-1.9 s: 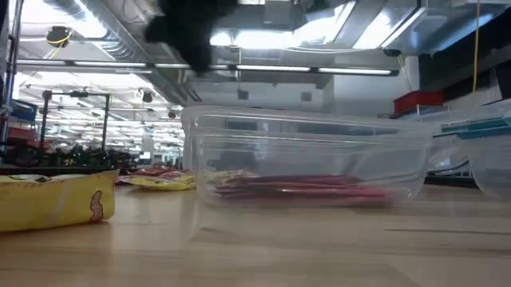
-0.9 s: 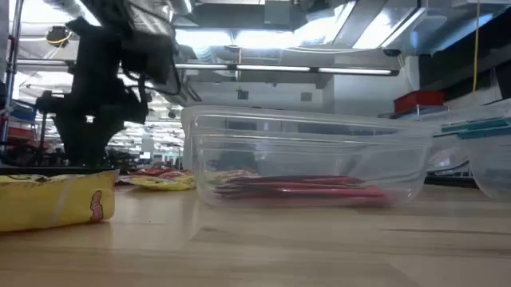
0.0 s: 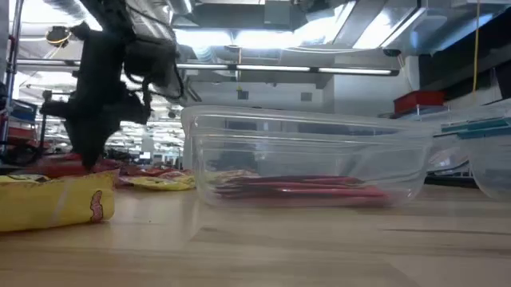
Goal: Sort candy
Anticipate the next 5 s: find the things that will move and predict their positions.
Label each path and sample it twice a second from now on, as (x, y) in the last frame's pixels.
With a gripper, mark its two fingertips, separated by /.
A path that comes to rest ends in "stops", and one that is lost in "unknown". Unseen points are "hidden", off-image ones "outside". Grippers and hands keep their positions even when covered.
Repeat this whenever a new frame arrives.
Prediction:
red candy packet: (76, 167) (89, 163) (89, 175) (86, 176) (81, 175) (67, 179) hidden (54, 172) (163, 90) (268, 45) (291, 133)
left gripper: (86, 170)/(91, 168) (102, 163)/(107, 162) (89, 177)/(95, 176) (75, 182)/(93, 183) (81, 182)/(88, 182) (59, 180)/(66, 180) (49, 182)/(59, 181) (42, 173)/(49, 172) (149, 86)/(153, 83) (261, 44)/(265, 40) (236, 83)/(244, 75)

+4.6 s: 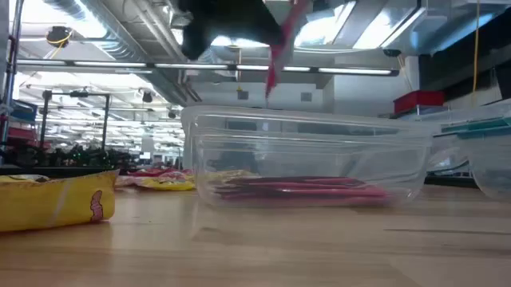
red candy packet: (285, 44) (292, 155) (294, 178) (294, 178) (294, 178) (294, 179) (294, 179) (294, 180) hidden hidden hidden
red and silver candy packet: hidden hidden hidden hidden hidden (135, 142) (219, 102) (289, 118) (302, 188) stops
left gripper: (280, 45)/(284, 40) (225, 92)/(234, 84) (56, 151)/(65, 146) (3, 182)/(15, 182) (14, 185)/(21, 185) (105, 145)/(111, 143) (196, 107)/(204, 103) (268, 89)/(277, 83) (228, 88)/(235, 84) (163, 110)/(167, 109) (140, 144)/(146, 143)

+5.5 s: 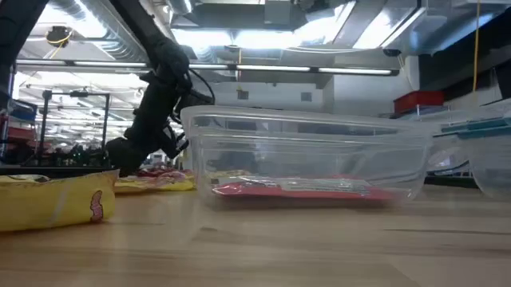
red and silver candy packet: (128, 176) (114, 176) (112, 178) (112, 179) (107, 175) (103, 159) (168, 90) (322, 23) (328, 79) (334, 135) (339, 179)
left gripper: (117, 177)/(125, 177) (123, 176)/(128, 176) (124, 151)/(129, 150) (118, 172)/(131, 171) (111, 179)/(123, 178) (109, 164)/(114, 164) (173, 92)/(178, 90) (297, 13)/(302, 9) (244, 59)/(249, 56) (191, 106)/(195, 103) (147, 145)/(152, 142)

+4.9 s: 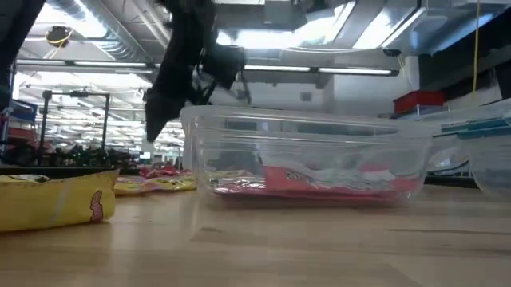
red candy packet: (156, 171) (150, 172) (145, 172) (139, 172) (133, 174) (129, 175) (105, 158) (159, 115) (267, 56) (295, 100) (303, 171)
left gripper: (148, 143)/(152, 140) (142, 154)/(149, 151) (136, 166)/(146, 162) (130, 177)/(142, 172) (122, 176)/(131, 173) (118, 178)/(128, 176) (106, 160)/(114, 158) (167, 105)/(172, 103) (275, 29)/(282, 25) (281, 42)/(290, 35) (260, 77)/(274, 66)

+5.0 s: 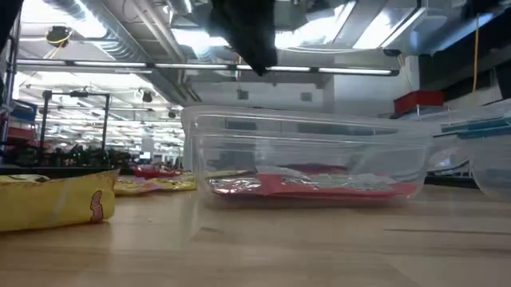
red and silver candy packet: (339, 183) (339, 183) (339, 183) (333, 183) (333, 183) (330, 182) (326, 182) (330, 181) (334, 180) (330, 182) (327, 183)
red candy packet: (303, 171) (303, 174) (303, 174) (299, 175) (299, 175) (297, 175) (294, 175) (297, 176) (299, 176) (294, 177) (289, 178)
clear plastic container: (310, 158) (310, 158) (310, 158) (305, 158) (305, 158) (301, 158) (294, 159) (296, 160) (299, 160) (296, 159) (293, 158)
clear lid with teal seal: (475, 126) (475, 126) (475, 128) (435, 121) (387, 68) (338, 54) (289, 68) (295, 87) (302, 105) (299, 108) (296, 110)
left gripper: (260, 77)/(274, 66) (185, 54)/(198, 48) (150, 76)/(167, 70) (157, 62)/(174, 53) outside outside outside outside outside outside outside
right gripper: outside (416, 94)/(446, 111) (406, 120)/(426, 129) (393, 104)/(398, 108) outside outside (279, 13)/(286, 24) (290, 51)/(297, 62) (300, 89)/(307, 100) (319, 95)/(340, 113) (337, 101)/(372, 126)

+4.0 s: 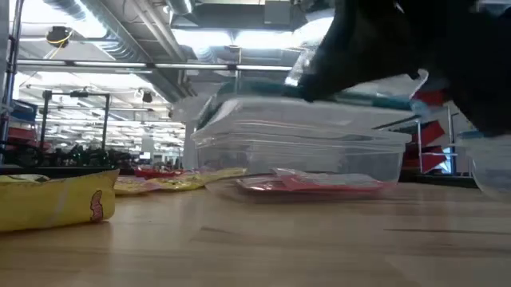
red and silver candy packet: (307, 186) (303, 186) (299, 187) (295, 187) (295, 187) (295, 187) (294, 187) stops
red and silver candy packet: (334, 180) (330, 182) (327, 183) (323, 184) (321, 185) (318, 186) (316, 185) (313, 185) (319, 187) (325, 187) (327, 187)
red candy packet: (299, 176) (294, 177) (289, 178) (283, 179) (285, 180) (286, 180) (285, 180) (283, 180) (286, 181) (289, 180) (294, 177)
clear plastic container: (299, 160) (296, 159) (293, 158) (291, 156) (291, 156) (291, 155) (289, 155) (286, 155) (290, 155) (296, 154) (303, 153)
clear lid with teal seal: (302, 105) (299, 108) (296, 110) (294, 112) (295, 112) (295, 112) (291, 114) (285, 115) (290, 112) (294, 108) (299, 104)
left gripper: outside outside outside (276, 81)/(296, 78) (254, 94)/(287, 91) (232, 108)/(278, 104) (229, 109)/(280, 105) (228, 109)/(284, 105) (228, 104)/(288, 99) (226, 97)/(292, 95) (224, 90)/(294, 93)
right gripper: (300, 89)/(307, 100) (319, 95)/(340, 113) (337, 101)/(372, 126) (355, 107)/(404, 140) (393, 59)/(429, 90) (431, 12)/(454, 41) (399, 93)/(413, 111) (378, 140)/(387, 150) (391, 132)/(401, 141) (415, 122)/(425, 131) (455, 108)/(465, 119)

